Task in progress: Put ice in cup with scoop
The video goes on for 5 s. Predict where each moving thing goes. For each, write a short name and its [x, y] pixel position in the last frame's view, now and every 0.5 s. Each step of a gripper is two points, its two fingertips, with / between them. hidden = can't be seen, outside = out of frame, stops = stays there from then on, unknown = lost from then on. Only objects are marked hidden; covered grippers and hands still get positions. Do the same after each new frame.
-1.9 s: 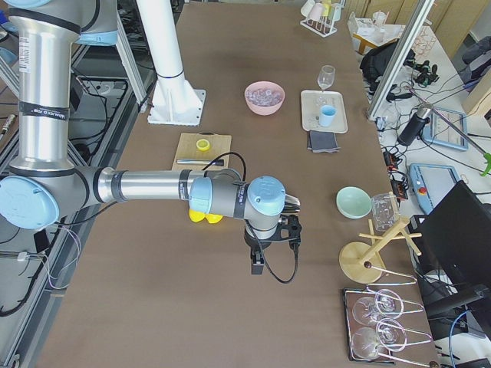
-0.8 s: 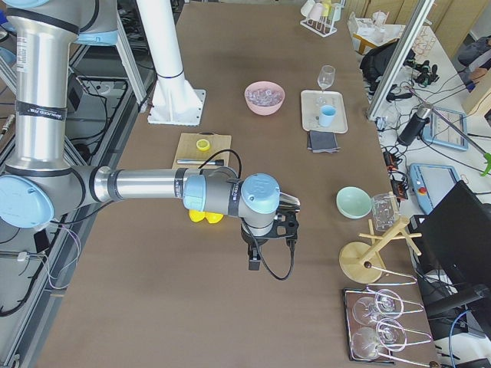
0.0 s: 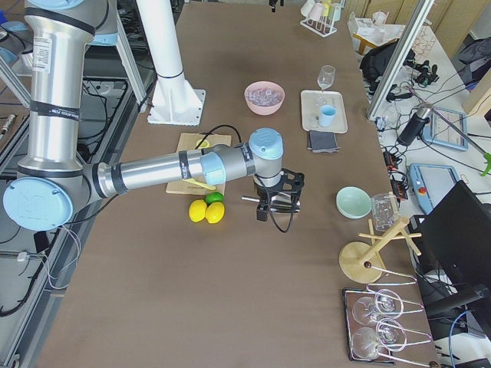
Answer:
metal scoop: [277, 202] [277, 202] [277, 202] [277, 202] [277, 202] [277, 202] [272, 196] [273, 187] [277, 175] [281, 163] [280, 147]
left gripper: [262, 221]/[262, 202] [258, 215]/[258, 198] [255, 209]/[255, 194] [252, 204]/[252, 192] [250, 203]/[250, 195] [249, 202]/[249, 198] [245, 199]/[245, 195] [248, 193]/[247, 189] [256, 185]/[254, 181] [265, 177]/[261, 174] [266, 162]/[262, 159]
right gripper: [273, 11]/[282, 5] [271, 25]/[283, 21] [268, 38]/[283, 37] [265, 51]/[282, 51] [263, 63]/[281, 63] [260, 74]/[279, 74] [263, 80]/[281, 80] [264, 83]/[279, 83] [264, 85]/[275, 85] [265, 87]/[271, 87] [264, 87]/[269, 87]

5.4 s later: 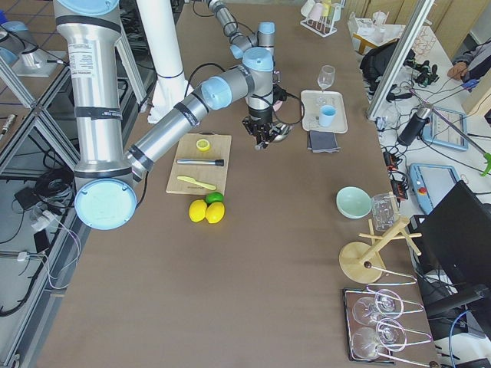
metal scoop: [276, 133] [273, 124] [270, 114] [268, 105] [266, 98] stops
left gripper: [265, 147]/[260, 145] [264, 135]/[259, 133] [263, 123]/[258, 121] [262, 110]/[257, 109] [264, 95]/[259, 95] [265, 86]/[260, 86] stops

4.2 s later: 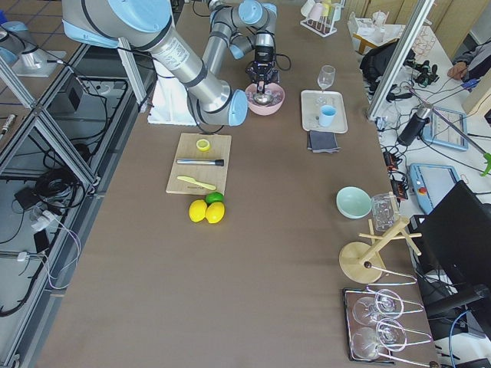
left gripper: [263, 87]/[258, 87] [264, 88]/[259, 88] [265, 89]/[259, 89] [265, 90]/[260, 90] [265, 92]/[260, 92] [264, 94]/[259, 94] [264, 98]/[259, 97] [263, 101]/[259, 100] stops

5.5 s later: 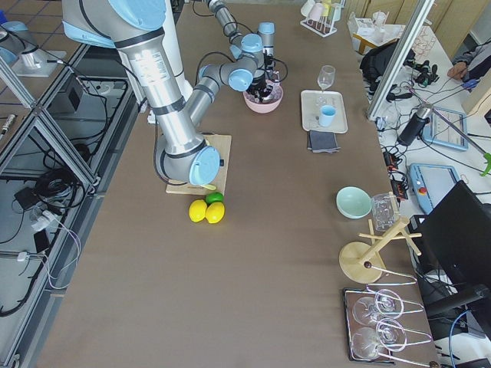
metal scoop: [269, 90] [270, 86] [271, 82] [271, 83] [271, 84] [277, 85] [283, 86] [295, 89] [311, 93] [316, 98] [322, 103]
left gripper: [262, 101]/[258, 99] [263, 98]/[259, 95] [264, 95]/[260, 92] [264, 96]/[260, 94] [264, 98]/[260, 96] [268, 99]/[265, 96] [273, 99]/[270, 96] [283, 101]/[280, 98] [297, 103]/[295, 100] [303, 108]/[300, 104] [308, 112]/[305, 108]
right gripper: [264, 87]/[269, 87] [264, 87]/[269, 87] [264, 87]/[269, 87] [264, 87]/[269, 87] [264, 87]/[269, 87] [262, 86]/[272, 86] [261, 85]/[275, 85] [260, 79]/[278, 79] [261, 69]/[280, 69] [264, 57]/[281, 56] [268, 44]/[283, 41]

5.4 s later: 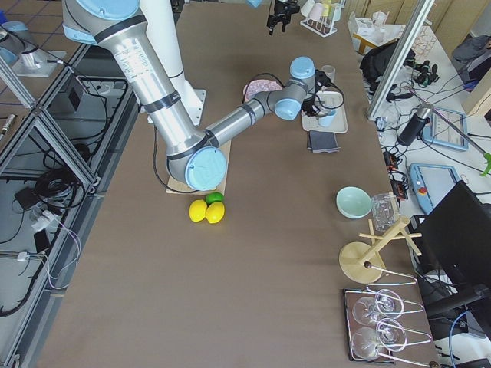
metal scoop: [325, 106] [325, 109] [323, 110] [315, 125] [306, 142] [301, 167] [295, 192] [290, 216] [289, 218] stops
left gripper: [311, 115]/[309, 111] [311, 115]/[309, 111] [311, 112]/[309, 108] [300, 125]/[299, 121] [286, 141]/[286, 137] [278, 164]/[279, 160] [270, 187]/[271, 183] [262, 209]/[264, 205] [259, 214]/[262, 204] [257, 221]/[261, 207] [257, 231]/[258, 215]

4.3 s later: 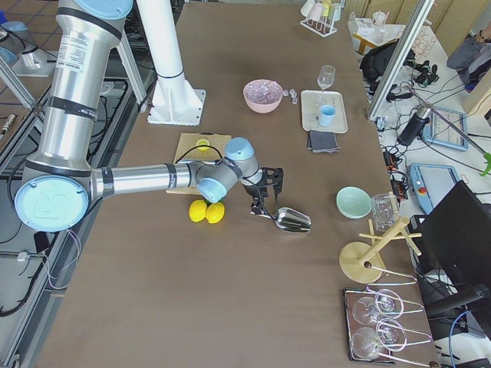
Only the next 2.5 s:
left gripper: [258, 216]/[262, 204] [257, 227]/[259, 212] [256, 237]/[257, 219] [253, 248]/[253, 227] [247, 257]/[247, 236] [240, 267]/[241, 244]

